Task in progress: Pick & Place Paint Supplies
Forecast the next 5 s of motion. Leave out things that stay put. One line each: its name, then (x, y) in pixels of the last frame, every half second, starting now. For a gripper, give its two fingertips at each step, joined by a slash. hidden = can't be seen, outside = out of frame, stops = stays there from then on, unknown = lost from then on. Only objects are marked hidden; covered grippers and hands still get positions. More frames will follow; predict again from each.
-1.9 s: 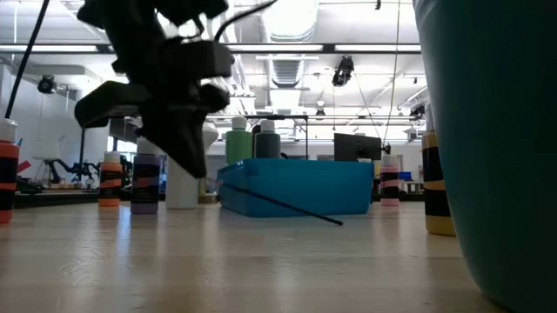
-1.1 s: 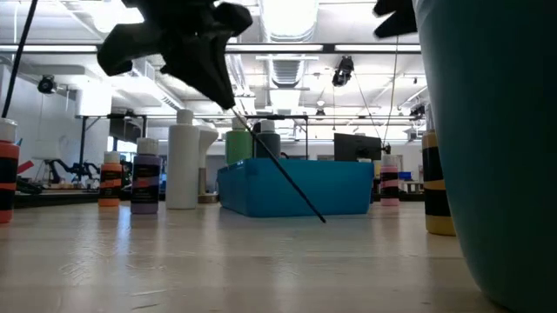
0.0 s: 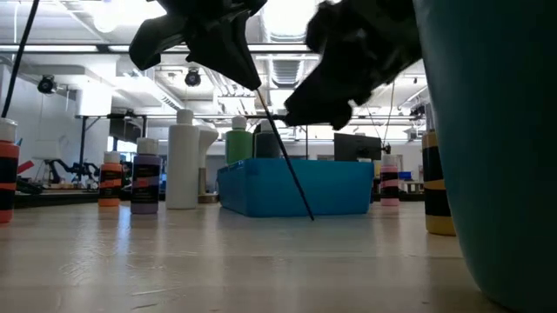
thin black paintbrush: (285, 152) (285, 152) (298, 147) hidden hidden hidden hidden hidden hidden hidden hidden
robot's left gripper: (256, 85)/(256, 85) (256, 85)/(256, 85) (257, 84)/(256, 85) (245, 62)/(236, 70) (250, 18)/(245, 12) outside (246, 1)/outside outside outside (250, 1)/outside (251, 2)/outside
robot's right gripper: (287, 107)/(284, 121) (258, 116)/(258, 127) (260, 111)/(260, 111) (301, 14)/(301, 14) outside outside outside outside outside outside outside

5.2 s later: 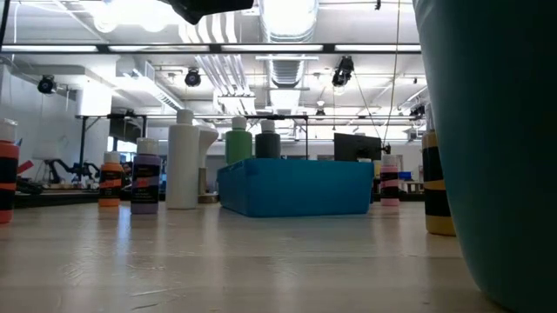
robot's left gripper: (251, 2)/outside (250, 3)/outside (250, 7)/outside (250, 7)/outside (238, 28)/(233, 17) (194, 31)/(199, 27) (171, 74)/(179, 74) (160, 110)/(168, 110) (155, 126)/(159, 131) (171, 140)/(173, 141) (180, 144)/(175, 140)
robot's right gripper: outside outside outside outside outside outside outside/(409, 9) outside/(404, 13) (387, 22)/(384, 34) (382, 26)/(380, 39) (375, 32)/(376, 43)

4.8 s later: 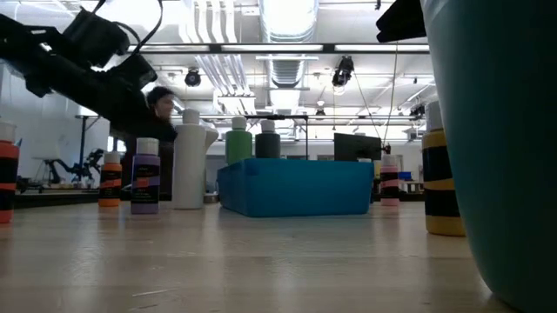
white paint bottle: (189, 163) (190, 163) (190, 162) (188, 161) (200, 107) (212, 53) (237, 35) (262, 25) (277, 19) (279, 20) (287, 25)
robot's left gripper: (179, 139)/(175, 135) (190, 147)/(185, 145) (204, 157)/(199, 155) (204, 158)/(200, 158) (212, 101)/(209, 98) (229, 41)/(223, 29) (256, 25)/(248, 12) (286, 4)/outside outside stops
robot's right gripper: (379, 30)/(378, 41) (370, 34)/(372, 46) (367, 39)/(369, 49) (367, 39)/(369, 49) (356, 20)/(357, 29) outside outside outside outside outside outside

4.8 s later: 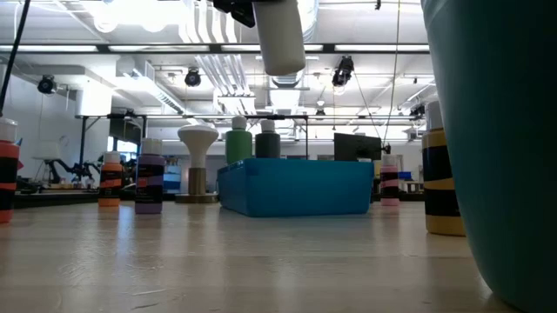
white paint bottle: (279, 21) (300, 32) (320, 43) (317, 84) (309, 118) (301, 128) (306, 130) (310, 120) (295, 124) (288, 143) (290, 146)
robot's left gripper: (295, 1)/outside (294, 16)/(288, 2) (241, 17)/(241, 4) (217, 20)/(219, 6) (215, 25)/(217, 14) (214, 23)/(216, 11) (214, 21)/(217, 9) (214, 18)/(218, 6) (212, 22)/(218, 12) stops
robot's right gripper: outside outside outside (317, 41)/(317, 46) (296, 75)/(295, 79) (291, 90)/(290, 94) (293, 85)/(290, 89) (310, 71)/(304, 75) (284, 82)/(282, 85) (276, 101)/(276, 104) (280, 106)/(282, 109)

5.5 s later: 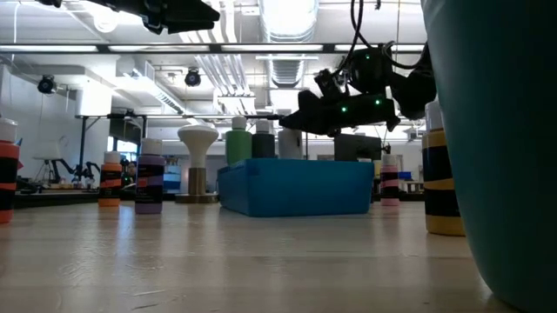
robot's left gripper: (213, 24)/(219, 16) (213, 25)/(218, 16) (213, 24)/(219, 16) (213, 24)/(219, 16) (213, 25)/(219, 16) (213, 24)/(219, 16) (213, 24)/(219, 16) (211, 28)/(218, 22) (208, 43)/(214, 35) (207, 47)/(213, 40) (205, 53)/(209, 48)
robot's right gripper: (278, 122)/(282, 123) (278, 121)/(283, 123) (278, 125)/(282, 127) (278, 125)/(283, 127) (278, 129)/(282, 131) (277, 128)/(282, 130) (275, 123)/(282, 126) (295, 81)/(299, 84) (327, 19)/(328, 22) (350, 23)/(350, 24) outside

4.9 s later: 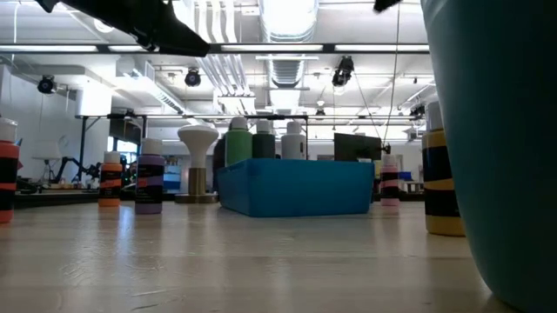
teal cup: (503, 142) (503, 142) (503, 142) (503, 142) (503, 142) (502, 138) (510, 117) (539, 81) hidden hidden hidden
robot's left gripper: (205, 53)/(209, 48) (204, 56)/(207, 52) (200, 64)/(202, 63) (199, 67)/(201, 66) (199, 68)/(200, 67) (197, 70)/(198, 71) (197, 71)/(198, 71) (197, 71)/(198, 70) (196, 73)/(196, 73) stops
robot's right gripper: (378, 11)/(376, 16) outside outside outside outside/(504, 27) (501, 52)/(491, 65) (525, 31)/(525, 31) outside outside outside outside

